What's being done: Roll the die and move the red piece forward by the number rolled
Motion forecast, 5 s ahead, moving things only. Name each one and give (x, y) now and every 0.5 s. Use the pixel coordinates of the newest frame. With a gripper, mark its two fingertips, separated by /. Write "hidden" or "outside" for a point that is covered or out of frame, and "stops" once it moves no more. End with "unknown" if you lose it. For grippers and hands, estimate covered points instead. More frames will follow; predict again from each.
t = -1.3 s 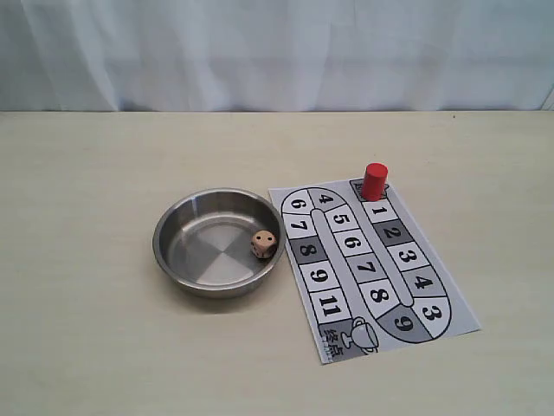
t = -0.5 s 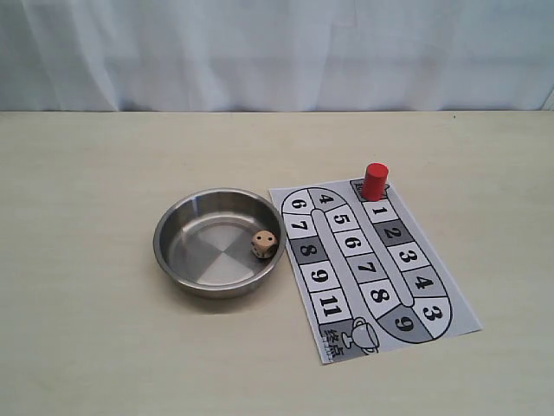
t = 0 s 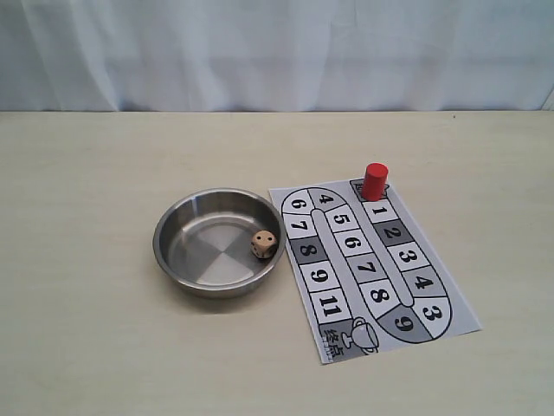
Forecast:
wooden die: (264, 244) (264, 244) (264, 244) (264, 244) (264, 244) (264, 244) hidden hidden hidden (252, 245) (229, 214)
robot's right gripper: outside outside (371, 169)/(398, 147) (276, 204)/(305, 177) (231, 227)/(259, 200) (237, 251)/(256, 221) (243, 259)/(261, 224) (255, 263)/(271, 227) (258, 256)/(267, 234) (240, 249)/(252, 229) (204, 209)/(224, 194)

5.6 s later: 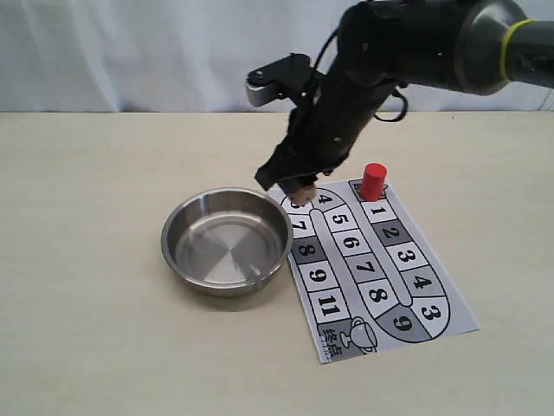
wooden die: (302, 192) (513, 203) (463, 226) (413, 250) (378, 256) (346, 256) (314, 257) stops
robot's right gripper: (283, 187)/(304, 174) (494, 198)/(520, 186) outside (445, 200)/(487, 200) (456, 208)/(520, 204) (461, 212)/(524, 209) (430, 215)/(432, 214) (344, 224)/(346, 222) (337, 253)/(339, 251) (337, 268)/(339, 266) (337, 268)/(338, 266)

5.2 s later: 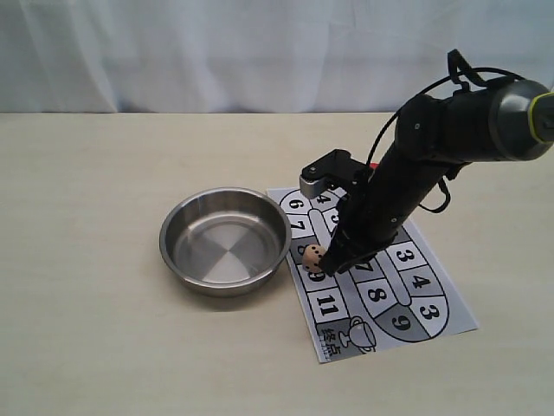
red cylindrical game piece: (371, 182) hidden (371, 182) (371, 182) (371, 182) (370, 183) (370, 184) (385, 181) (377, 189) (386, 197) (394, 214)
robot's right gripper: (336, 267)/(338, 265) (371, 228)/(375, 224) (350, 191)/(393, 172) (360, 170)/(405, 167) (344, 176)/(386, 174) (348, 179)/(379, 175) (357, 181)/(380, 176) (370, 177)/(394, 171) (363, 190)/(387, 185) (374, 199)/(399, 194) (376, 209)/(401, 204)

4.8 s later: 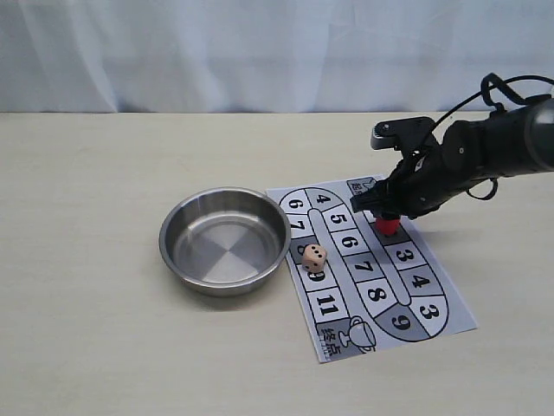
red cylindrical game piece: (389, 216) (401, 211) (405, 243) stops
robot's right gripper: (374, 211)/(399, 207) (385, 205)/(412, 200) (391, 236)/(417, 231) (387, 235)/(419, 229) (386, 200)/(429, 193) (432, 161)/(453, 159) (512, 191)/(516, 191) (537, 145)/(541, 144) outside outside outside

